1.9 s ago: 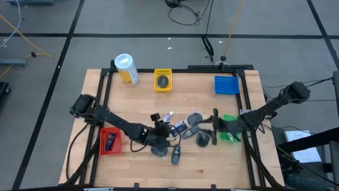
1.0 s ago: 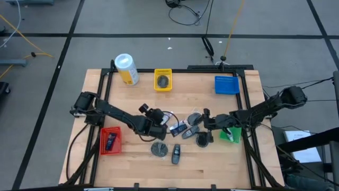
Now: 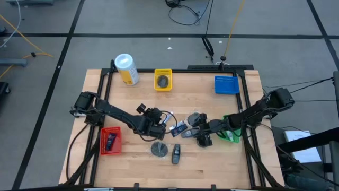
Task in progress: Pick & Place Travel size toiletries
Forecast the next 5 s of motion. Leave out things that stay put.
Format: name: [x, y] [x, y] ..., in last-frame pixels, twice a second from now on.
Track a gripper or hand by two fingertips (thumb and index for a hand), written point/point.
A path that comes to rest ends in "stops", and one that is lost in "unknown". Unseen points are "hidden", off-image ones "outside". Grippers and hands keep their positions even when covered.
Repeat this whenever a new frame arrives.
small gray bottle: [190, 133] [190, 133] [194, 124] [197, 116] hidden hidden hidden hidden hidden hidden [225, 88]
robot's left gripper: [156, 108]/[159, 111] [156, 108]/[159, 111] [156, 108]/[159, 111] [156, 108]/[159, 111] [159, 108]/[162, 111] [159, 109]/[162, 112] [159, 109]/[162, 112] [159, 109]/[162, 112] [159, 110]/[162, 113] [164, 112]/[167, 115] [172, 105]/[175, 109]
robot's right gripper: [193, 136]/[191, 127] [193, 136]/[191, 127] [193, 136]/[192, 129] [196, 127]/[196, 120] [220, 94]/[224, 88] [225, 86]/[227, 79] [223, 87]/[226, 80] [221, 83]/[225, 76] [192, 113]/[193, 106] [193, 131]/[194, 125] [193, 131]/[194, 124]

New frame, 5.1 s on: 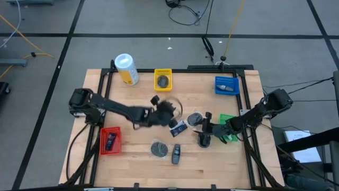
round dark item in clear wrap: [159, 149] [159, 149] [159, 149] [159, 149] [161, 137] [163, 123] [165, 108] [163, 81] [163, 81] [166, 76] [164, 82]
human hand: outside outside outside outside outside outside outside [154, 184]/[143, 177] [154, 179]/[142, 172] [150, 184]/[136, 180] [151, 186]/[148, 186]
robot's left gripper: [173, 103]/[176, 106] [175, 110]/[176, 113] [162, 135]/[162, 139] [169, 141]/[167, 150] [168, 145]/[166, 151] [161, 145]/[161, 145] [167, 91]/[168, 91] [172, 67]/[172, 67] [172, 68]/[172, 68] [167, 78]/[167, 83] [170, 71]/[171, 76]

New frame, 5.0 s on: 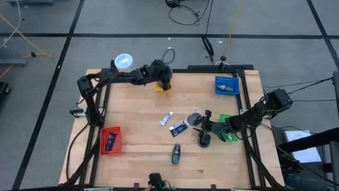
robot's left gripper: [170, 71]/[171, 76] [168, 74]/[168, 75] [165, 82]/[165, 82] [166, 73]/[166, 73] [170, 81]/[170, 81] [163, 98]/[163, 98] [164, 116]/[164, 116] [164, 120]/[164, 120] [164, 120]/[164, 121] [169, 120]/[169, 121] [168, 119]/[168, 120]
robot's right gripper: [192, 128]/[193, 122] [192, 128]/[193, 122] [192, 128]/[193, 122] [193, 128]/[194, 122] [193, 129]/[194, 123] [192, 130]/[193, 123] [190, 135]/[190, 128] [190, 137]/[190, 128] [190, 133]/[190, 124] [187, 136]/[186, 126] [184, 131]/[184, 120]

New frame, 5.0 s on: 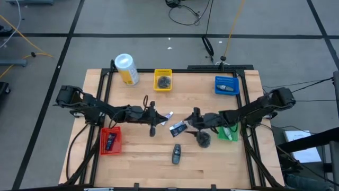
dark blue tube: [179, 129] [179, 129] [180, 131] [180, 131] [182, 131] [182, 128] [182, 128] [182, 128] [168, 129] [150, 131] hidden
robot's left gripper: [168, 119]/[168, 120] [168, 123]/[168, 124] [168, 124]/[168, 124] [168, 124]/[168, 125] [178, 119]/[178, 128] [185, 125]/[185, 134] [185, 128]/[185, 131] [184, 129]/[184, 131] [178, 128]/[178, 129] [132, 139]/[132, 140] [110, 141]/[110, 142]
robot's right gripper: [184, 131]/[184, 120] [182, 134]/[181, 125] [182, 134]/[181, 126] [184, 134]/[183, 130] [186, 130]/[186, 126] [186, 129]/[186, 125] [186, 128]/[186, 124] [186, 129]/[186, 122] stops

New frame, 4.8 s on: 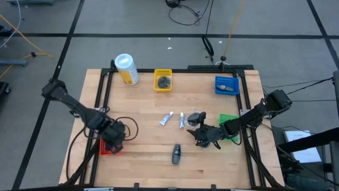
red plastic basket: [111, 141] [111, 142] [111, 142] [110, 142] [110, 141] [109, 141] [107, 141] [110, 140] [122, 143] [121, 143] [114, 143]
dark blue tube: [111, 142] hidden hidden hidden hidden hidden hidden hidden hidden [121, 145] hidden
robot's left gripper: [113, 143]/[114, 144] [108, 141]/[108, 144] [101, 132]/[101, 139] [106, 145]/[106, 145] [106, 127]/[106, 127] [110, 145]/[110, 145] [103, 138]/[103, 138] [115, 139]/[115, 140] [153, 137]/[153, 137] [145, 146]/[145, 146] [131, 147]/[131, 147]
robot's right gripper: [187, 129]/[188, 121] [186, 132]/[187, 123] [186, 132]/[187, 123] [186, 132]/[187, 123] [186, 132]/[187, 123] [186, 132]/[187, 123] [186, 132]/[187, 123] [186, 131]/[187, 122] [186, 141]/[185, 132] stops

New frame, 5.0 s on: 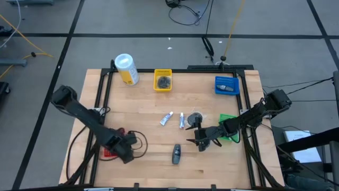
small white toothpaste tube: [182, 120] [182, 120] [182, 120] [182, 120] [182, 120] [181, 121] [180, 121] [179, 124] [179, 126] [190, 126] [207, 125]
robot's left gripper: [131, 147]/[131, 147] [118, 140]/[118, 140] [113, 131]/[113, 131] [116, 130]/[116, 130] [145, 128]/[145, 128] [161, 117]/[162, 119] [163, 117]/[164, 119] [164, 119]/[165, 121] stops
robot's right gripper: [186, 139]/[185, 130] [186, 139]/[185, 129] [186, 139]/[185, 129] [186, 139]/[185, 129] [194, 139]/[194, 130] [193, 128]/[196, 119] [183, 120]/[187, 113] [177, 122]/[179, 118] [180, 126]/[180, 125] [179, 130]/[178, 121] [185, 136]/[184, 135]

